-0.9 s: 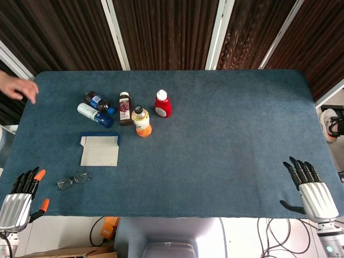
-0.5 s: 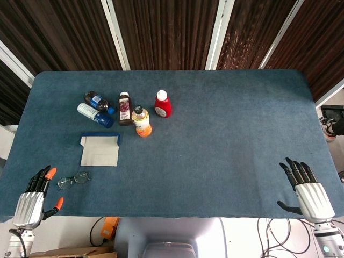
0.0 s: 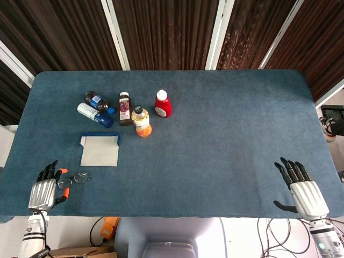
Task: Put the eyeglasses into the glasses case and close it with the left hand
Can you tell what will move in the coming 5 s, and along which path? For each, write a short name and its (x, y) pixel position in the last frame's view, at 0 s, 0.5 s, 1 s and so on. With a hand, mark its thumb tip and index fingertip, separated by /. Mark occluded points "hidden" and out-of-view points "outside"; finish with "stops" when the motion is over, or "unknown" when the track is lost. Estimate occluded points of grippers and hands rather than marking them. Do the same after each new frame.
thin-rimmed eyeglasses: (74, 181) (74, 181) (75, 183) (75, 182) (80, 164) (101, 148) (99, 145) (98, 143) stops
left robot hand: (67, 189)/(67, 170) (72, 188)/(72, 174) (75, 188)/(75, 181) (73, 183)/(74, 181) (80, 166)/(79, 163) (100, 147)/(101, 145) (99, 144)/(100, 142) (96, 142)/(97, 138) (93, 139)/(93, 130) (96, 146)/(95, 135) (99, 166)/(99, 156)
right robot hand: (274, 202)/(275, 163) (276, 201)/(277, 162) (276, 202)/(278, 162) (276, 203)/(276, 164) (276, 203)/(276, 164) (279, 199)/(282, 160) (281, 199)/(284, 159) (282, 199)/(286, 159) (282, 199)/(285, 160) (281, 201)/(284, 161) (279, 203)/(281, 163)

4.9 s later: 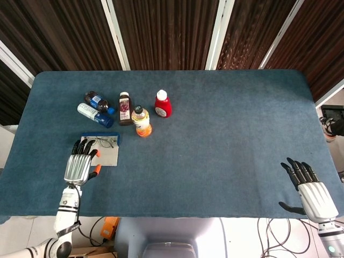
thin-rimmed eyeglasses: (100, 142) (100, 142) (100, 142) (100, 141) (99, 140) (99, 136) (98, 137) (97, 147) (96, 156) (96, 159) hidden
blue glasses case with grey lining: (100, 149) (100, 149) (100, 149) (100, 149) (99, 147) (98, 142) (98, 140) (97, 149) (96, 156) stops
left robot hand: (99, 166)/(99, 155) (98, 170)/(97, 161) (99, 168)/(99, 160) (99, 166)/(98, 158) (99, 165)/(98, 156) (95, 158)/(95, 152) (96, 154)/(95, 149) (91, 159)/(91, 155) (87, 162)/(88, 158) (90, 159)/(91, 154) (90, 154)/(91, 149)

